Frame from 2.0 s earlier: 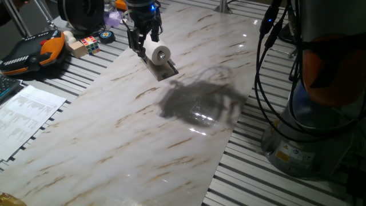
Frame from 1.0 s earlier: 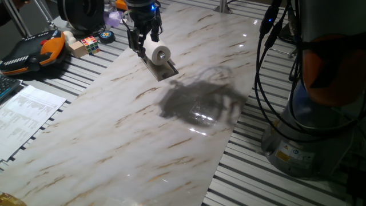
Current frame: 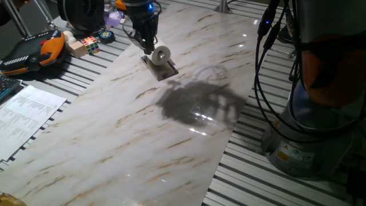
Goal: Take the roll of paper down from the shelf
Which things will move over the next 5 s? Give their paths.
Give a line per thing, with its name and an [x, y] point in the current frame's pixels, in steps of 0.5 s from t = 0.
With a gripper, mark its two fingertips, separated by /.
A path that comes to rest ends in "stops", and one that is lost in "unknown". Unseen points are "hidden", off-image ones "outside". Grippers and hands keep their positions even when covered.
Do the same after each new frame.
gripper: [148, 55]/[151, 52] [150, 53]/[150, 53] [151, 53]/[151, 52] [150, 51]/[151, 51] [150, 51]/[151, 51] [156, 48]/[156, 48] [157, 47]/[157, 47] [157, 48]/[157, 48] [157, 48]/[157, 48] [157, 45]/[157, 45] [156, 44]/[157, 44]

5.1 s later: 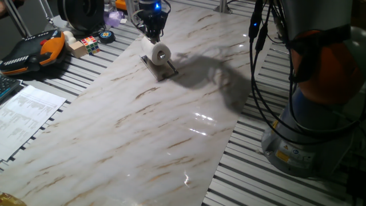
gripper: [156, 44]/[157, 43] [150, 45]/[160, 40] [147, 46]/[164, 37] [148, 47]/[165, 37] [146, 48]/[163, 39] [147, 49]/[165, 40] [146, 51]/[163, 42] [146, 52]/[163, 43] [146, 52]/[163, 44] [150, 51]/[160, 45] [150, 48]/[159, 43]

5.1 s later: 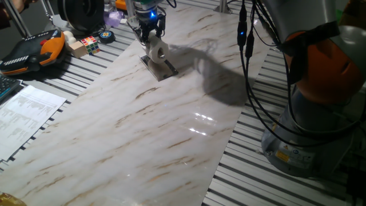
white paper roll: [156, 49] [157, 48] [158, 48] [160, 49] [161, 51] [163, 54] [164, 56] [166, 58] [167, 60] [168, 63] [169, 65]
gripper: [150, 48]/[159, 43] [151, 48]/[160, 42] [152, 48]/[161, 43] [154, 49]/[163, 44] [155, 51]/[164, 46] [156, 53]/[166, 48] [157, 55]/[167, 50] [159, 57]/[169, 52] [160, 58]/[170, 53] [161, 60]/[171, 55] [162, 64]/[172, 58]

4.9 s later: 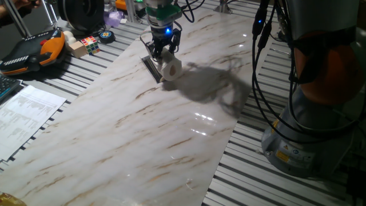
white paper roll: [169, 65] [169, 64] [169, 64] [169, 65] [171, 66] [173, 69] [169, 72] [160, 78] [153, 83] [149, 86] [149, 87]
gripper: [162, 63]/[172, 58] [162, 62]/[172, 57] [162, 62]/[172, 57] [162, 62]/[172, 57] [164, 64]/[174, 58] [166, 67]/[176, 62] [161, 71]/[171, 65] [150, 77]/[162, 71] [145, 81]/[155, 74] [141, 85]/[150, 79] [140, 87]/[151, 79]

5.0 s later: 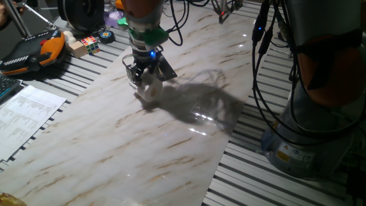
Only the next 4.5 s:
gripper: [140, 87]/[151, 79] [140, 89]/[152, 82] [136, 90]/[155, 79] [136, 86]/[155, 75] [139, 72]/[158, 60] [149, 58]/[161, 50] [157, 52]/[160, 49] [160, 50]/[160, 50] stops

